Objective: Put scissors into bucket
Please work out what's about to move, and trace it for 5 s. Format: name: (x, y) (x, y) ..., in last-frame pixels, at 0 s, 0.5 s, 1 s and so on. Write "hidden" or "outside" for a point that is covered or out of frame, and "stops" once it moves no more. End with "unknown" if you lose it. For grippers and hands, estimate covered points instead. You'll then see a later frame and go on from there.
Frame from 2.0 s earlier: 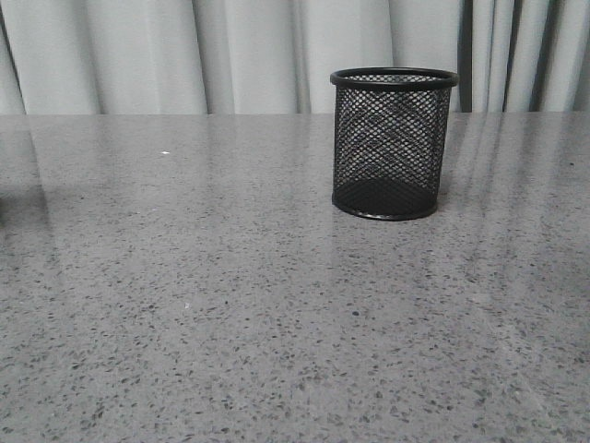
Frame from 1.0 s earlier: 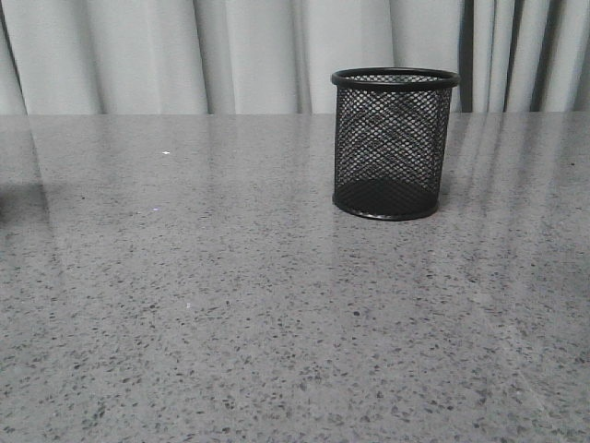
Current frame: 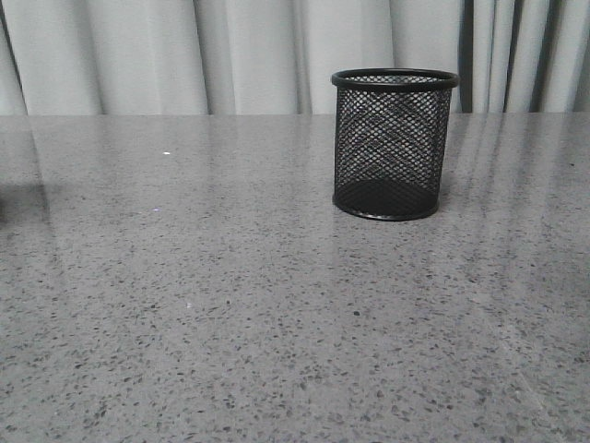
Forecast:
grey and orange scissors: hidden hidden (17, 11) hidden hidden hidden hidden hidden hidden hidden (437, 44)

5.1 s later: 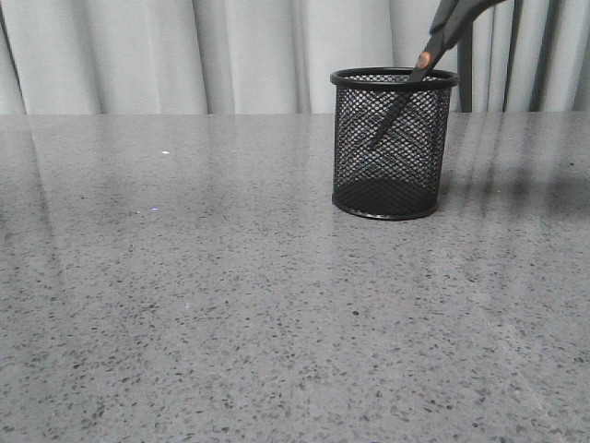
grey and orange scissors: (437, 44) (438, 65) (439, 71) stops

